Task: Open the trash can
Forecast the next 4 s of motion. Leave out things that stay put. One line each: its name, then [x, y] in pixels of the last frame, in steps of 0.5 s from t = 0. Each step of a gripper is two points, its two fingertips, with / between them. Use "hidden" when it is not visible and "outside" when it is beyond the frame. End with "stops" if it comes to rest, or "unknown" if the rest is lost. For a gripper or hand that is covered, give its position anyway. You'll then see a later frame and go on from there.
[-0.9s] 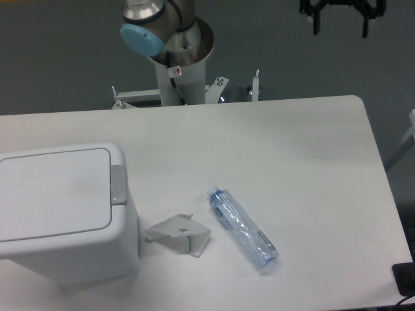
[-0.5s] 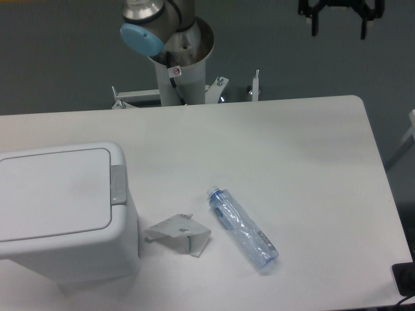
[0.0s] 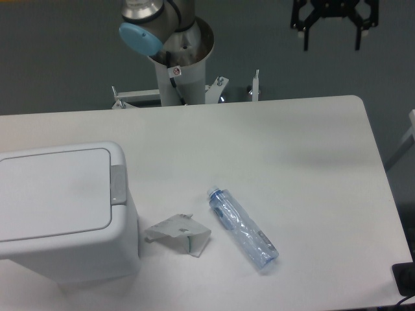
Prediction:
white trash can lid: [53, 193] [53, 193] [53, 193] [53, 193] [53, 193] [53, 193] [13, 178] [5, 196] [5, 196]
gripper: [358, 46]/[311, 46] [298, 104]/[252, 107] [210, 159]/[164, 154] [181, 187]/[134, 183] [169, 188]/[123, 184] [169, 192]/[123, 187] [169, 194]/[123, 189] [188, 182]/[136, 175] [312, 146]/[262, 151]

